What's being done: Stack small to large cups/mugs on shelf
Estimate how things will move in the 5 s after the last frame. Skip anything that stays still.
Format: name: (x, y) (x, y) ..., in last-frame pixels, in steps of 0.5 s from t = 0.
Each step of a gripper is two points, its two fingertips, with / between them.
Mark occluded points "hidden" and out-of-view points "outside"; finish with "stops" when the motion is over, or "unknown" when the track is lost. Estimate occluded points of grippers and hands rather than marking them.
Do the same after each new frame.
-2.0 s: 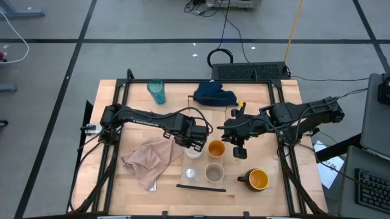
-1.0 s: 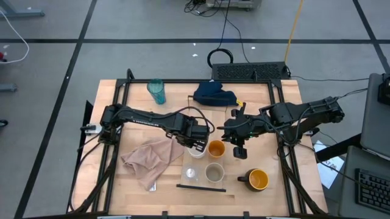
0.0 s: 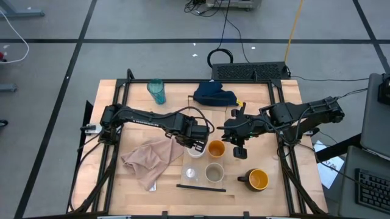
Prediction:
robot's left gripper: (188, 142)/(189, 143) (188, 143)/(190, 143) (186, 142)/(191, 144) (185, 142)/(191, 144) (186, 143)/(192, 146) (194, 135)/(198, 138) (203, 112)/(207, 115) (210, 107)/(213, 109) (209, 104)/(213, 106) (210, 108)/(213, 110) (203, 94)/(205, 98)
robot's right gripper: (222, 140)/(222, 138) (222, 140)/(222, 138) (222, 140)/(222, 138) (223, 140)/(223, 138) (223, 140)/(223, 138) (221, 140)/(221, 138) (217, 140)/(217, 138) (214, 144)/(214, 142) (212, 147)/(212, 145) (212, 147)/(212, 145) (206, 135)/(206, 133)

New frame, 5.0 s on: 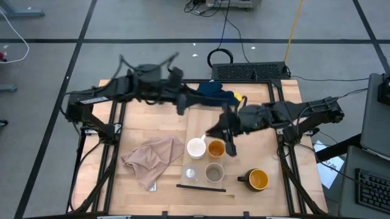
robot's left gripper: (203, 94)/(205, 98) (167, 84)/(166, 91) (152, 82)/(151, 89) (152, 85)/(152, 92) (152, 84)/(152, 92) stops
robot's right gripper: (206, 135)/(206, 133) (203, 110)/(203, 108) (205, 117)/(205, 115) (209, 138)/(209, 137) (240, 149)/(240, 148) (269, 157)/(269, 156) (262, 172)/(263, 171) (267, 175)/(271, 169) (262, 172)/(266, 167) (258, 175)/(261, 170) (258, 176)/(262, 171)

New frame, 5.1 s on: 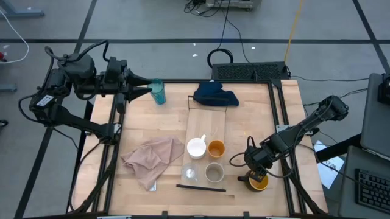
black mug with yellow interior: (255, 180) (252, 181) (252, 182) (257, 176) (255, 170) (250, 176) (244, 176) (238, 177) (237, 178) (231, 177) (221, 178)
robot's left gripper: (152, 82)/(152, 89) (152, 82)/(152, 89) (152, 82)/(152, 89) (152, 80)/(152, 87) (152, 80)/(152, 86) (160, 94)/(161, 99) (185, 126)/(184, 129) (202, 139)/(201, 143) (206, 140)/(206, 146) (204, 146)/(203, 154) (198, 151)/(199, 158)
robot's right gripper: (258, 176)/(262, 171) (259, 174)/(260, 173) (260, 173)/(260, 173) (265, 168)/(265, 168) (264, 163)/(264, 162) (257, 167)/(257, 167) (246, 167)/(246, 167) (242, 167)/(242, 167) (241, 167)/(241, 167) (236, 170)/(236, 170) (226, 171)/(226, 171)

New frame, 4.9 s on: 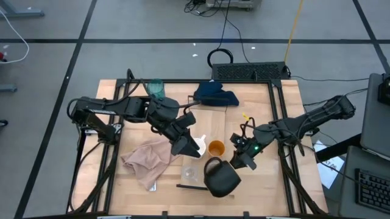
black mug with yellow interior: (222, 178) (219, 178) (215, 184) (217, 186) (218, 187) (218, 187) (215, 189) (214, 190) (214, 190) (213, 189) (208, 172)
robot's left gripper: (199, 150)/(199, 157) (198, 153)/(200, 160) (197, 162)/(200, 168) (198, 168)/(202, 174) (200, 165)/(204, 171) (200, 165)/(204, 171) (206, 171)/(208, 173) (206, 173)/(207, 175) (206, 173)/(207, 175) (204, 172)/(205, 174) (202, 159)/(202, 161)
robot's right gripper: (227, 171)/(227, 171) (223, 170)/(223, 170) (219, 176)/(219, 176) (221, 180)/(221, 180) (221, 180)/(221, 180) (221, 180)/(221, 180) (219, 182)/(219, 182) (219, 183)/(219, 183) (219, 181)/(219, 181) (225, 171)/(224, 171) (229, 160)/(228, 159)

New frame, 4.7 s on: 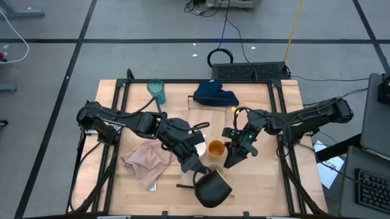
black mug with yellow interior: (212, 189) (205, 160) (197, 132) (192, 110) (196, 112) (195, 109) (195, 113) (196, 118) (197, 121) (199, 121) (200, 121)
robot's left gripper: (205, 171)/(205, 173) (197, 145)/(198, 148) (184, 114)/(186, 118) (184, 103)/(186, 106) (191, 105)/(192, 108) (185, 104)/(186, 106) (181, 111)/(182, 114) (184, 114)/(185, 116) (189, 117)/(190, 120) (191, 120)/(192, 122) (191, 124)/(191, 126)
robot's right gripper: (226, 168)/(225, 167) (231, 155)/(229, 155) (230, 153)/(229, 152) (229, 151)/(228, 151) (228, 151)/(228, 151) (228, 150)/(227, 151) (221, 135)/(220, 136) (218, 130)/(218, 131) (218, 127)/(217, 128) stops

